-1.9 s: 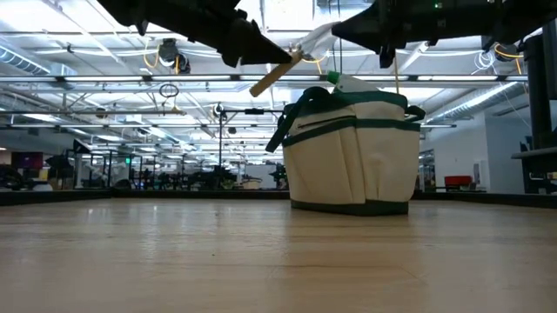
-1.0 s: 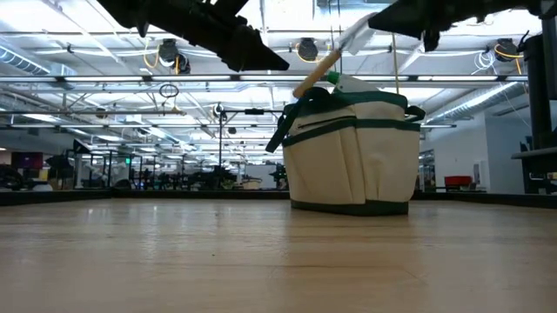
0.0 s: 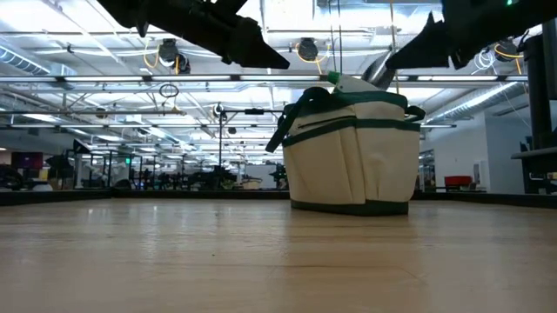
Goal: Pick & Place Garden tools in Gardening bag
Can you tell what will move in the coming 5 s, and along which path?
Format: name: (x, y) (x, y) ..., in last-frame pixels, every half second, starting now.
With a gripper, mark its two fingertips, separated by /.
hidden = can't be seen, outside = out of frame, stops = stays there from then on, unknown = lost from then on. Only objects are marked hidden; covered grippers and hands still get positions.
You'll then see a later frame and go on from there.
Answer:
cream and green gardening bag: (350, 151) (350, 151) (344, 151) (338, 151) stops
robot's right gripper: (390, 62)/(390, 62) (374, 92)/(374, 92) (369, 102)/(369, 103) (368, 98)/(369, 100) (376, 51)/(377, 60) (425, 45)/(414, 66) (477, 85)/(467, 108) outside outside outside outside

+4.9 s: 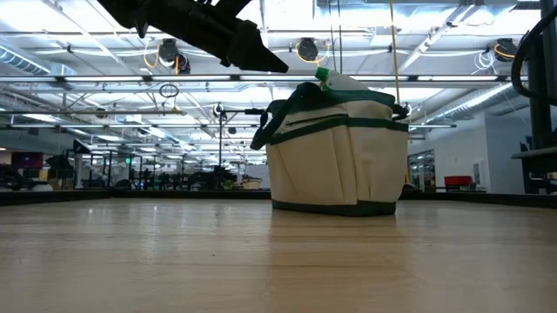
green pruning shears: hidden hidden hidden (519, 111) (481, 75) (435, 52) (386, 33) (338, 13) (339, 57) (354, 73) hidden
robot's left gripper: (281, 66)/(287, 68) (281, 67)/(287, 69) (279, 69)/(286, 71) (279, 70)/(286, 71) (279, 70)/(285, 72) (279, 70)/(285, 72) (279, 70)/(286, 72) (279, 70)/(286, 72) (277, 77)/(283, 78) stops
robot's right gripper: outside outside outside outside (494, 103)/(493, 108) (420, 75)/(420, 79) (374, 34)/(373, 37) (342, 23)/(342, 25) (348, 81)/(348, 83) (368, 89)/(369, 92) (371, 108)/(372, 110)

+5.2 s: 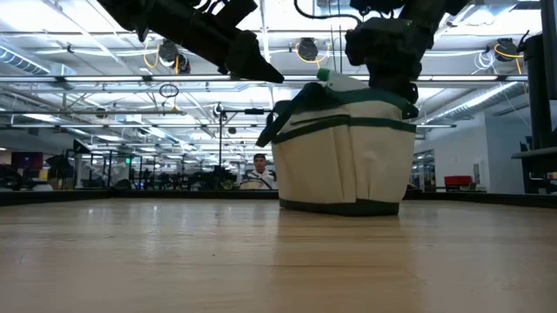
robot's left gripper: (277, 77)/(283, 78) (279, 79)/(284, 81) (292, 62)/(285, 65) (300, 95)/(292, 102) (306, 105)/(302, 109) (310, 87)/(310, 88) (307, 98)/(306, 98) (306, 99)/(303, 103) (294, 49)/(289, 51) outside outside
robot's right gripper: (371, 115)/(372, 117) (368, 119)/(371, 122) (367, 103)/(371, 110) (386, 103)/(392, 108) (376, 119)/(380, 122) (363, 104)/(364, 104) (368, 110)/(368, 110) (363, 106)/(364, 109) (362, 84)/(364, 93) (367, 31)/(366, 38) (380, 14)/(380, 14)

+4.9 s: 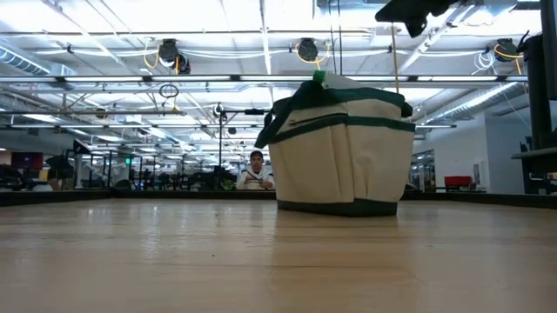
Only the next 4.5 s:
robot's left gripper: outside outside outside outside (120, 15)/(119, 15) (125, 33)/(125, 33) (127, 63)/(126, 62) stops
robot's right gripper: (377, 17)/(377, 18) (390, 11)/(390, 11) (409, 27)/(409, 27) (419, 35)/(419, 35) (427, 56)/(427, 56) (428, 80)/(428, 80) (428, 86)/(428, 86) stops

